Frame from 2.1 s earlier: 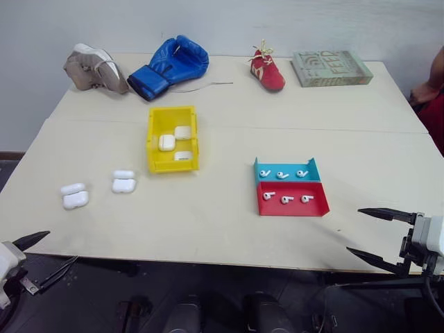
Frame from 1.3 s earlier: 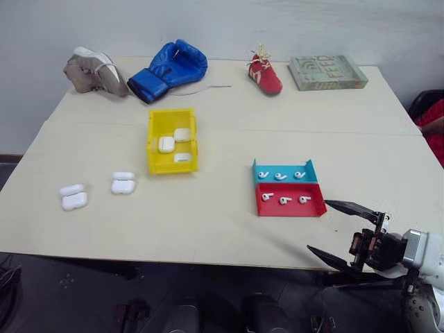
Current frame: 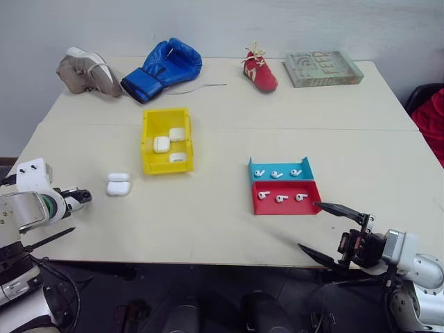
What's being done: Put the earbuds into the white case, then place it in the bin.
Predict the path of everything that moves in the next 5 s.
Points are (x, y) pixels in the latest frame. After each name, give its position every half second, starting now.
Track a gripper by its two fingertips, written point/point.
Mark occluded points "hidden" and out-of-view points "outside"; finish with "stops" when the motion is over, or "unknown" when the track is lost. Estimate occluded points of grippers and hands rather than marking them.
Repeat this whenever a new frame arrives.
white earbud case: (71, 198) (71, 198) (73, 197) (76, 195) (123, 185) (208, 171) (240, 203) (237, 206) stops
white earbud: (301, 197) (302, 198) (303, 198) (303, 198) (305, 199) (310, 201) (306, 198) (312, 201) (311, 199) stops
white earbud: (296, 172) (297, 173) (298, 173) (298, 173) (300, 174) (305, 176) (301, 174) (307, 176) (307, 174) stops
left gripper: (61, 194)/(91, 196) (65, 196)/(95, 199) (66, 195)/(95, 197) (67, 194)/(94, 196) (113, 182)/(138, 196) (202, 163)/(223, 191) (237, 189)/(252, 223) (233, 193)/(249, 224) stops
right gripper: (313, 203)/(298, 243) (313, 194)/(296, 235) (310, 191)/(292, 232) (307, 190)/(289, 232) (328, 198)/(311, 238) (360, 213)/(343, 250) (373, 224)/(358, 256) (315, 185)/(313, 216) (306, 190)/(307, 207) stops

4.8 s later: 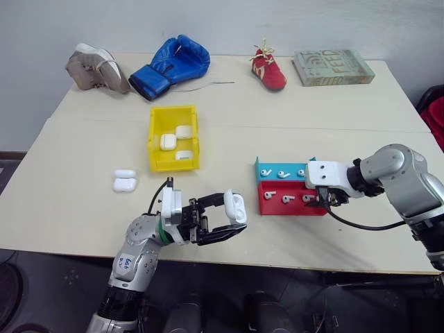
white earbud case: (235, 207) (235, 207) (235, 207) (235, 208) (234, 208) (234, 207) (234, 189) (232, 172) (237, 175) (239, 176) (237, 179)
white earbud: (308, 198) (308, 198) (309, 198) (311, 199) (312, 199) (309, 198) (286, 166) (256, 148) (248, 157) (247, 166) (243, 173)
left gripper: (232, 194)/(247, 225) (232, 194)/(247, 225) (232, 195)/(247, 225) (231, 195)/(246, 226) (231, 196)/(246, 226) (231, 194)/(246, 225) (230, 179)/(245, 210) (227, 164)/(243, 194) (233, 167)/(249, 199) (234, 168)/(252, 199) (232, 171)/(248, 203)
right gripper: (305, 189)/(305, 205) (304, 192)/(305, 204) (304, 195)/(305, 203) (307, 195)/(308, 203) (308, 196)/(309, 203) (303, 195)/(305, 203) (282, 160)/(280, 172) (253, 138)/(252, 153) (246, 146)/(244, 160) (246, 155)/(244, 169) (257, 149)/(255, 188)

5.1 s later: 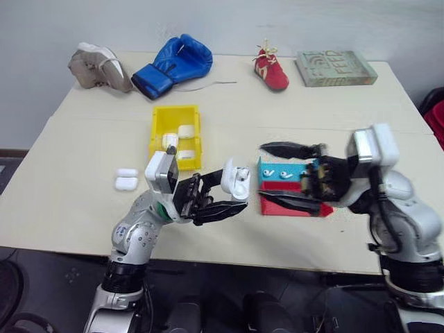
white earbud case: (236, 180) (210, 189) (207, 185) (208, 184) (211, 186) (213, 187) (213, 187) (213, 186) (215, 184) (217, 183) (228, 179)
white earbud: (242, 174) (215, 183) (210, 179) (211, 178) (214, 180) (215, 180) (215, 180) (215, 179) (218, 177) (220, 176) (231, 171)
white earbud: hidden (306, 174) (298, 170) (302, 172) (301, 171) (300, 171) (300, 171) (299, 169) (297, 160) (295, 150) (274, 156)
left gripper: (231, 171)/(248, 204) (207, 181)/(223, 207) (203, 177)/(220, 201) (205, 176)/(222, 200) (208, 178)/(225, 202) (209, 179)/(226, 202) (209, 179)/(227, 202) (209, 178)/(227, 202) (211, 176)/(229, 200) (214, 174)/(231, 199) (224, 169)/(241, 196)
right gripper: (259, 146)/(257, 192) (362, 170)/(345, 201) (359, 162)/(343, 190) (316, 152)/(313, 174) (298, 156)/(300, 171) (295, 162)/(300, 175) (295, 164)/(301, 176) (297, 164)/(301, 174) (295, 155)/(296, 165) (293, 146)/(292, 156) (271, 152)/(268, 162)

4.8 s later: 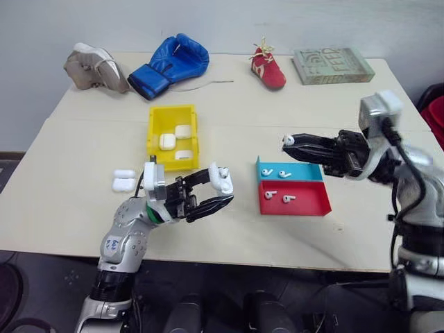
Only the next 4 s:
white earbud case: (221, 180) (239, 177) (241, 178) (240, 177) (246, 189) (252, 201) (238, 189) (194, 133) (178, 127)
white earbud: (224, 172) (242, 170) (244, 171) (243, 170) hidden hidden hidden hidden hidden
white earbud: (288, 142) (253, 178) (249, 180) (246, 182) hidden hidden hidden hidden hidden
left gripper: (217, 170)/(234, 196) (235, 167)/(251, 196) (238, 169)/(253, 198) (237, 167)/(252, 196) (245, 178)/(257, 206) (253, 189)/(261, 217) (238, 178)/(247, 202) (189, 127)/(206, 142) (176, 109)/(199, 120)
right gripper: (286, 137)/(282, 148) (250, 174)/(246, 185) (248, 176)/(244, 186) (244, 174)/(242, 185) (244, 182)/(242, 191) (243, 190)/(242, 196) (274, 191)/(270, 199) (350, 171)/(333, 190) (343, 172)/(313, 204)

